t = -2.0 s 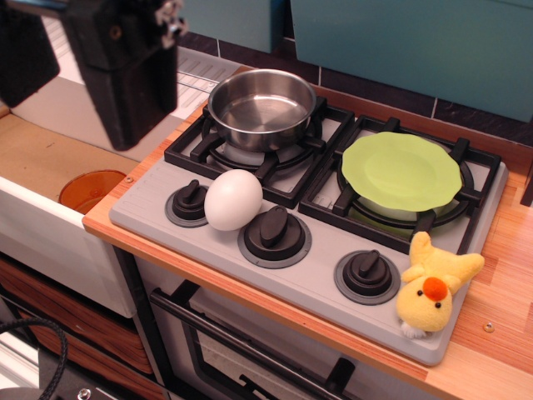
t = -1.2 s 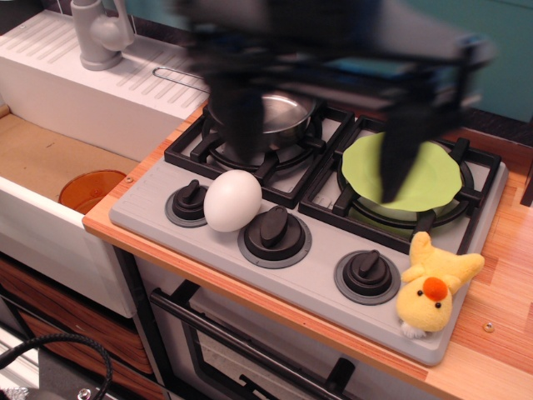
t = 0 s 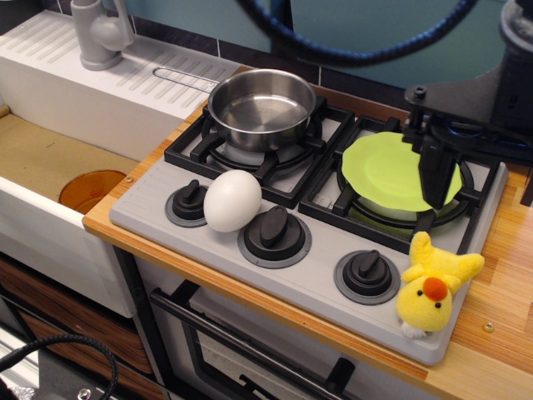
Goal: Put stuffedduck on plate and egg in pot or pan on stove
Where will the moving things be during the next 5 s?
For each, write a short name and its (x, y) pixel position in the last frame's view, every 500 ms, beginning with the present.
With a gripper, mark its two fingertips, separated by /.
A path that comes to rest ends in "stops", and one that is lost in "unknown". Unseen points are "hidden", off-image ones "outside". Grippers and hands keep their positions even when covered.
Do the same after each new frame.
yellow stuffed duck: (434, 283) (434, 283) (436, 282) (438, 282) (453, 289) (466, 278) (468, 191) (462, 149) (433, 137) (421, 154) (424, 165)
black robot gripper: (436, 206)/(531, 243) (420, 254)/(522, 278) (415, 267)/(498, 285) (409, 279)/(475, 292) (421, 297)/(483, 308) (436, 290)/(495, 304) (432, 213)/(490, 222) (431, 168)/(482, 177) (402, 155)/(454, 165) (374, 167)/(442, 180) (368, 169)/(446, 186)

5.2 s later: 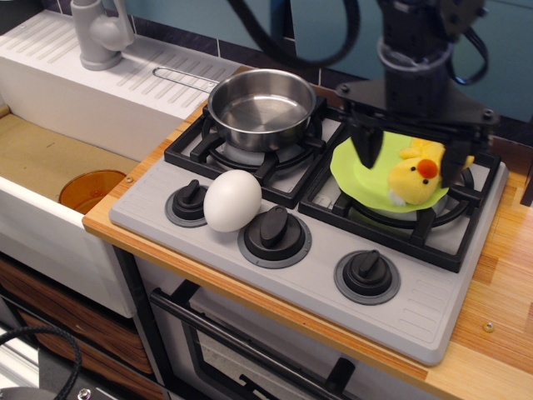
white egg: (232, 200) (232, 200) (232, 200) (232, 200) (232, 200) (232, 200) (232, 200) (222, 207) (220, 207) (222, 205) (232, 200)
black robot gripper: (368, 167)/(448, 185) (348, 158)/(425, 176) (335, 146)/(412, 163) (267, 114)/(337, 135) (227, 135)/(299, 154) (210, 151)/(277, 170) (197, 162)/(260, 183) (188, 188)/(253, 204) (185, 201)/(253, 217) (186, 205)/(254, 221) (196, 199)/(265, 215)

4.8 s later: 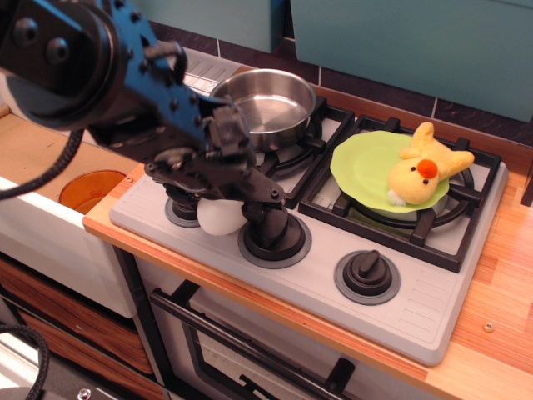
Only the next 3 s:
white egg: (223, 205) (246, 177) (268, 88) (264, 29) (261, 39) (268, 87) (271, 112)
black robot gripper: (187, 204)/(254, 220) (210, 176)/(280, 193) (234, 87)/(304, 105) (233, 31)/(296, 44) (232, 42)/(291, 57) (240, 88)/(300, 100) (251, 105)/(316, 117)

